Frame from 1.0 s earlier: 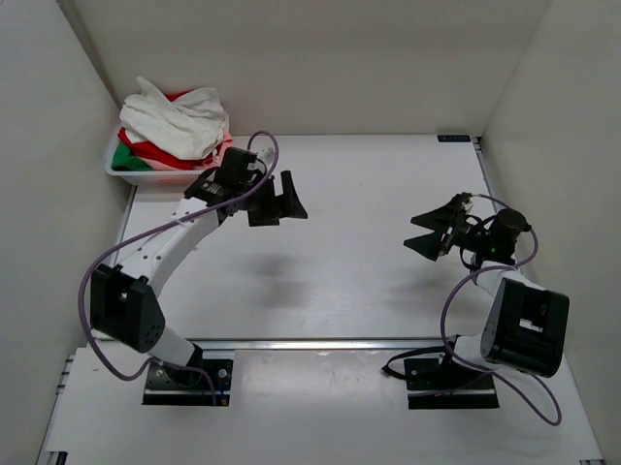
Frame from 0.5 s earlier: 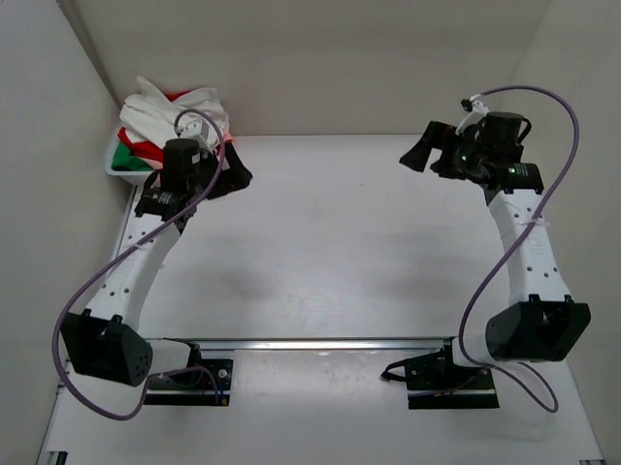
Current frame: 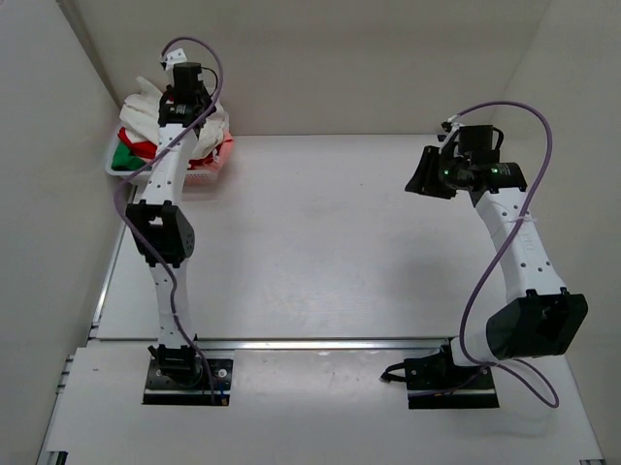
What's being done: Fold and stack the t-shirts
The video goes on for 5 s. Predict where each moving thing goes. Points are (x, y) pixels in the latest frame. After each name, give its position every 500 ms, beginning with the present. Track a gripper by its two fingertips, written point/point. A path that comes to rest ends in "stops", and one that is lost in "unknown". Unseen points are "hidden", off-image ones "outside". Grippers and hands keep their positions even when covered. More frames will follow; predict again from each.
white t-shirt: (176, 121) (176, 121) (176, 121) (176, 121) (176, 116) (211, 112) (326, 167) (359, 255) (352, 270) stops
robot's left gripper: (193, 111)/(203, 106) (176, 151)/(194, 137) (190, 147)/(211, 130) (211, 154)/(226, 146) (214, 135)/(214, 135) (257, 49)/(257, 49) (306, 44)/(306, 44) (279, 155)/(282, 152) (242, 214)/(265, 203) (260, 251)/(274, 245) (276, 256)/(291, 249)
robot's right gripper: (408, 188)/(419, 190) (402, 195)/(416, 199) (402, 195)/(416, 200) (402, 199)/(416, 204) (401, 200)/(412, 204) (407, 193)/(417, 197) (413, 195)/(423, 199) (402, 203)/(411, 206) (404, 225)/(425, 232) (426, 249)/(445, 258) (429, 253)/(448, 264)

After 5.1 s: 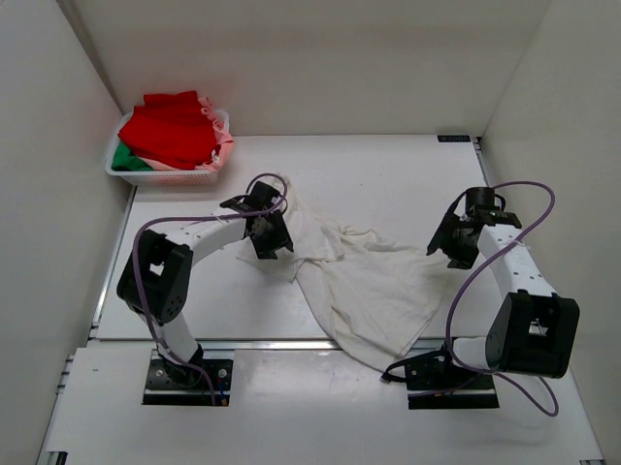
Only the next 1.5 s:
robot's left gripper: (277, 257)/(292, 250) (291, 254)/(291, 254) (292, 207)/(292, 207) (280, 164)/(280, 164)
robot's right gripper: (429, 253)/(448, 264) (432, 256)/(451, 268) (441, 257)/(459, 269) (435, 261)/(459, 274)

